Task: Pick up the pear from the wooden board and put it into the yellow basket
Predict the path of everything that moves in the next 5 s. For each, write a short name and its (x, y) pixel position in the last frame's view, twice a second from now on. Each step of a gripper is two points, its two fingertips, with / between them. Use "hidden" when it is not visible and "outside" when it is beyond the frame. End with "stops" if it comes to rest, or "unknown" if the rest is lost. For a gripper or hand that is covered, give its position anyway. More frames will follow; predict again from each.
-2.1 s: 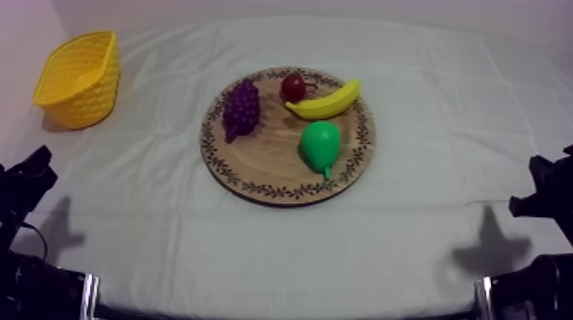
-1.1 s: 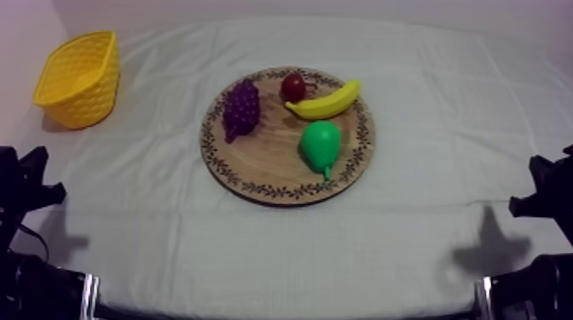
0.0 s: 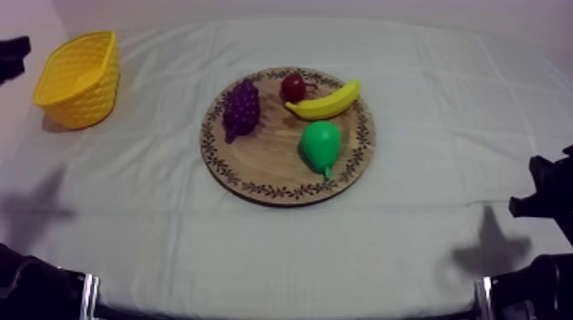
robot's left gripper: (28, 57)/(28, 57) outside outside (258, 36)/(258, 36) (294, 54)/(306, 55) (291, 69)/(340, 73) (298, 86)/(349, 93) (294, 106)/(345, 113) (295, 118)/(343, 124) (299, 129)/(345, 137) (291, 141)/(339, 150)

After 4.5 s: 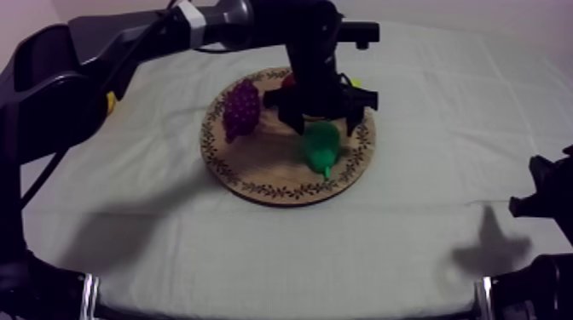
green toy pear: (321, 147) (321, 148) (322, 149) (307, 125) (226, 9) (124, 4) (77, 17) (72, 50) (84, 79) (95, 80) (97, 79)
robot's left gripper: (299, 129)/(345, 137) (291, 141)/(339, 150) (300, 144)/(340, 153) (285, 123)/(326, 130) (202, 20)/(249, 13) (92, 0)/outside (63, 28)/(99, 11) (65, 51)/(99, 36) (55, 63)/(97, 42) (44, 35)/(83, 13) (31, 14)/outside

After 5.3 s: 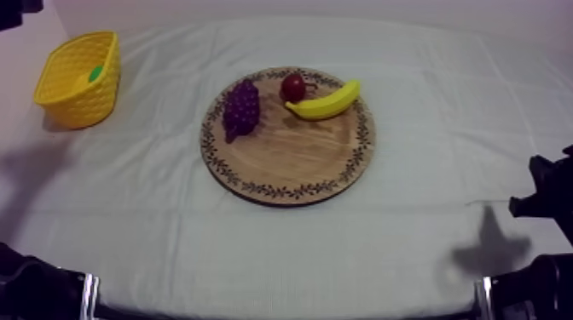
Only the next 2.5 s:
robot's left gripper: (21, 27)/(42, 14) (6, 68)/(10, 65) (32, 137)/(32, 137) (48, 167)/(48, 167) (46, 162)/(47, 162) (46, 162)/(46, 162)

